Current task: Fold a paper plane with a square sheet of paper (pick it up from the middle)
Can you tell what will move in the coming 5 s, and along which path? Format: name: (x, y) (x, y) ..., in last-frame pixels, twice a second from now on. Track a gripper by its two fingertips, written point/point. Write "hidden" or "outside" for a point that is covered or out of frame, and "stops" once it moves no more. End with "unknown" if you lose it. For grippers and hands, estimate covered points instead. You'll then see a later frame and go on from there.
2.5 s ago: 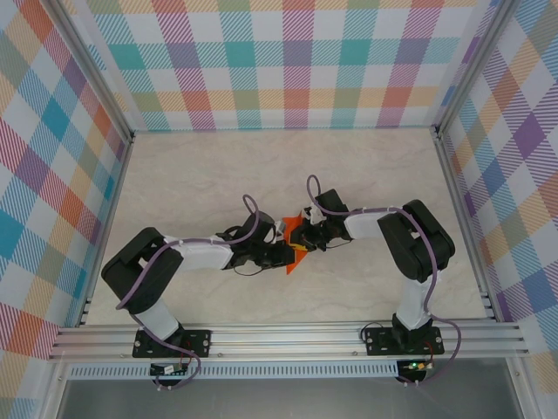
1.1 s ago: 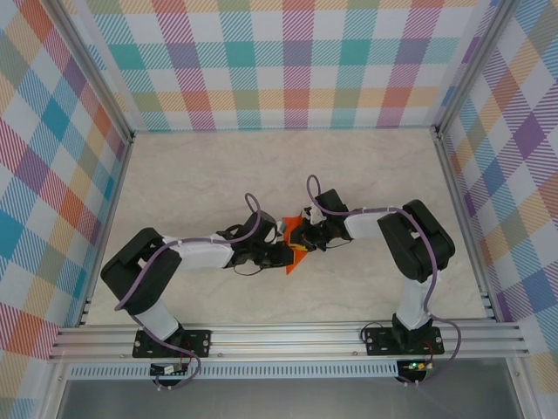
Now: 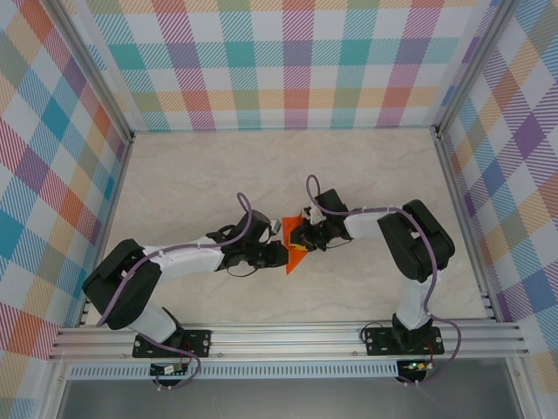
robot's left gripper: (286, 261)/(289, 260) (290, 268)/(292, 267) (287, 271)/(289, 270) (281, 272)/(283, 272) (286, 252)/(289, 252) (289, 258)/(290, 258) stops
robot's right gripper: (289, 244)/(292, 246) (289, 244)/(292, 246) (289, 244)/(292, 246) (289, 244)/(292, 246) (289, 244)/(292, 246) (289, 244)/(292, 246) (298, 233)/(300, 235) (291, 236)/(292, 236) (290, 230)/(292, 231) (291, 225)/(292, 226) (292, 216)/(295, 217)

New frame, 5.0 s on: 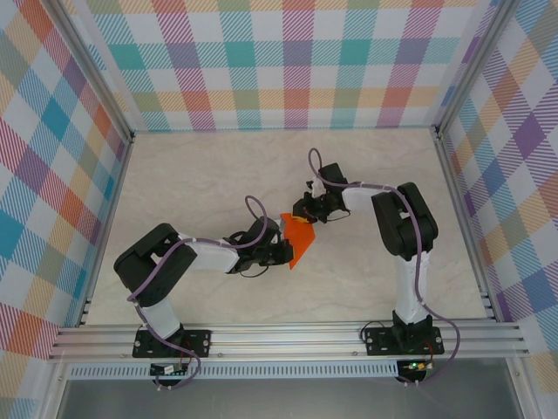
orange folded paper: (297, 236) (297, 236) (295, 239) (293, 243) (291, 247) stops
robot's left gripper: (290, 255)/(290, 255) (290, 256)/(290, 256) (283, 265)/(283, 265) (282, 267)/(282, 267) (282, 268)/(282, 268) (281, 268)/(282, 268) (281, 268)/(281, 268) (274, 268)/(276, 268) (285, 261)/(288, 259) (277, 272)/(281, 271) (274, 265)/(279, 264)
robot's right gripper: (293, 216)/(295, 217) (300, 205)/(302, 207) (305, 210)/(307, 211) (287, 246)/(288, 246) (293, 231)/(295, 232) (301, 223)/(303, 224) (285, 237)/(286, 238) (287, 243)/(288, 243) stops

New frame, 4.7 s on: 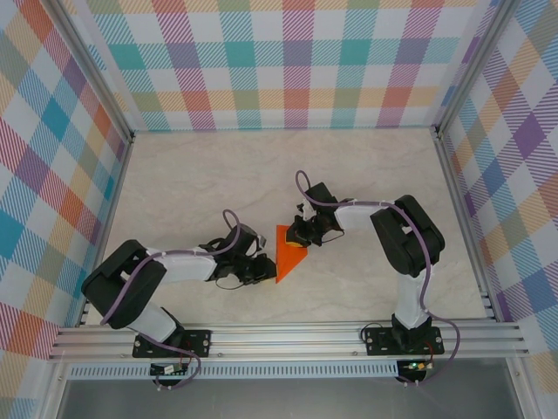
robot's left gripper: (273, 276)/(276, 275) (281, 257)/(286, 255) (280, 272)/(285, 270) (269, 284)/(275, 282) (283, 273)/(288, 271) (273, 286)/(279, 284) (275, 257)/(280, 256) stops
robot's right gripper: (287, 243)/(288, 243) (287, 243)/(288, 243) (287, 243)/(288, 243) (287, 243)/(288, 243) (287, 243)/(288, 243) (287, 243)/(288, 243) (292, 239)/(298, 241) (308, 250)/(318, 254) (303, 248)/(312, 254) (303, 248)/(310, 253) (298, 246)/(306, 252)

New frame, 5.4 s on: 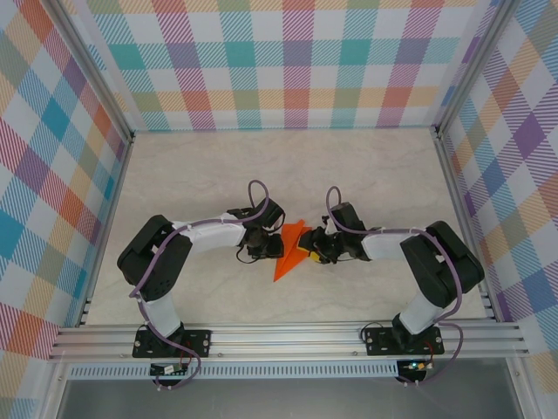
orange folded paper: (293, 247) (292, 246) (290, 244) (301, 243) (319, 244) (300, 249) (287, 251) stops
robot's left gripper: (274, 256)/(280, 255) (274, 256)/(280, 255) (274, 255)/(280, 255) (259, 245)/(269, 244) (227, 248)/(241, 243) (217, 249)/(233, 243) (218, 253)/(235, 246) (222, 254)/(239, 247) (227, 260)/(245, 253) (234, 262)/(251, 255) (235, 261)/(252, 254)
robot's right gripper: (297, 247)/(305, 254) (291, 246)/(299, 253) (285, 242)/(289, 245) (302, 224)/(305, 225) (315, 237)/(320, 236) (277, 248)/(298, 244) (272, 236)/(298, 235) (267, 224)/(294, 225) (298, 244)/(307, 246) (284, 249)/(288, 250) (288, 249)/(290, 250)

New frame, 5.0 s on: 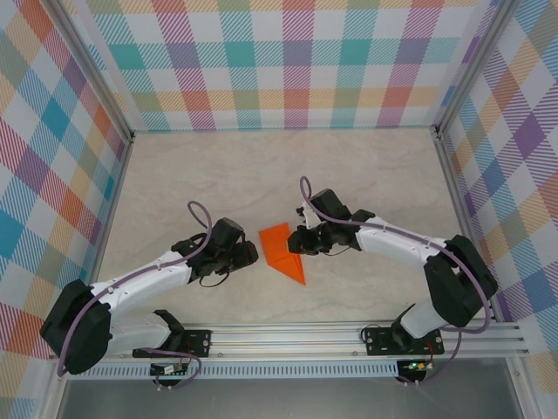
robot's left gripper: (235, 261)/(252, 254) (235, 256)/(255, 249) (236, 253)/(257, 246) (235, 254)/(257, 247) (241, 258)/(262, 252) (243, 258)/(264, 252) (249, 256)/(270, 250) (265, 254)/(284, 248) (274, 253)/(285, 249) stops
robot's right gripper: (288, 250)/(290, 250) (293, 252)/(298, 251) (292, 252)/(301, 251) (292, 249)/(295, 249) (289, 257)/(290, 257) (291, 261)/(292, 262) (295, 260)/(296, 260) (297, 262)/(298, 262) (296, 261)/(299, 261) (295, 253)/(298, 254) (294, 251)/(296, 251)

